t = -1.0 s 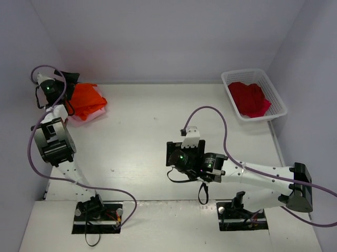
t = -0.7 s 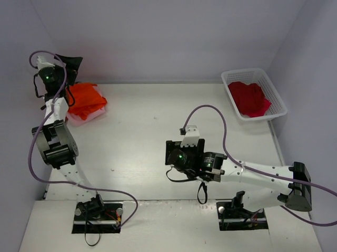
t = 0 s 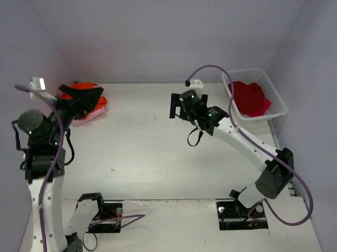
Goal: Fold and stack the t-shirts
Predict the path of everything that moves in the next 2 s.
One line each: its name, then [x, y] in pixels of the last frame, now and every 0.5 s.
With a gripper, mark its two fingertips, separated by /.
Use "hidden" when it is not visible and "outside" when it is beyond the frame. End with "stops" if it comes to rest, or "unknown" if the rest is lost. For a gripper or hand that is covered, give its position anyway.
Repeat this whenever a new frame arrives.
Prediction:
robot's left gripper: [90, 95]/[102, 87] [92, 129]/[105, 126] [100, 142]/[110, 140] [104, 146]/[112, 144] [107, 144]/[115, 141]
robot's right gripper: [173, 111]/[194, 111] [197, 90]/[215, 94] [212, 90]/[229, 97] [232, 95]/[249, 104] [246, 105]/[262, 114]

